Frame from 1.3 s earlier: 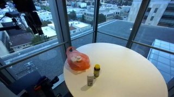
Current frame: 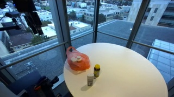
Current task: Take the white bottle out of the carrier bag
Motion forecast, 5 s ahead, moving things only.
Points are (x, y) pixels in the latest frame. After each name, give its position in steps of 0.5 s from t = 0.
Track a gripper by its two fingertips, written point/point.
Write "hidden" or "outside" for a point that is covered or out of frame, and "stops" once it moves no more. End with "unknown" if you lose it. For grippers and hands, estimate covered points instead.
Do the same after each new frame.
gripper: (41, 35)/(36, 34) (41, 35)/(36, 34) (46, 27)/(42, 26) (62, 24)/(57, 22) (68, 30)/(63, 27) (68, 31)/(63, 28) (75, 39)/(70, 35) (78, 48)/(74, 43) (79, 55)/(75, 50) (79, 60)/(75, 54) (80, 61)/(76, 56)

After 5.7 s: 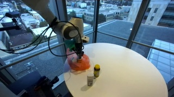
white bottle with orange label: (80, 59) (80, 53) (83, 50) (80, 56) (82, 64) (86, 69) (88, 71) stops
gripper: (80, 59)/(78, 56) (81, 51)/(79, 48) (83, 48)/(81, 46) (80, 54)/(78, 50) (81, 63)/(81, 58) (86, 70)/(86, 65) (88, 71)/(87, 66) (87, 70)/(86, 66) (88, 69)/(87, 65) (89, 70)/(87, 64) (88, 64)/(85, 56)

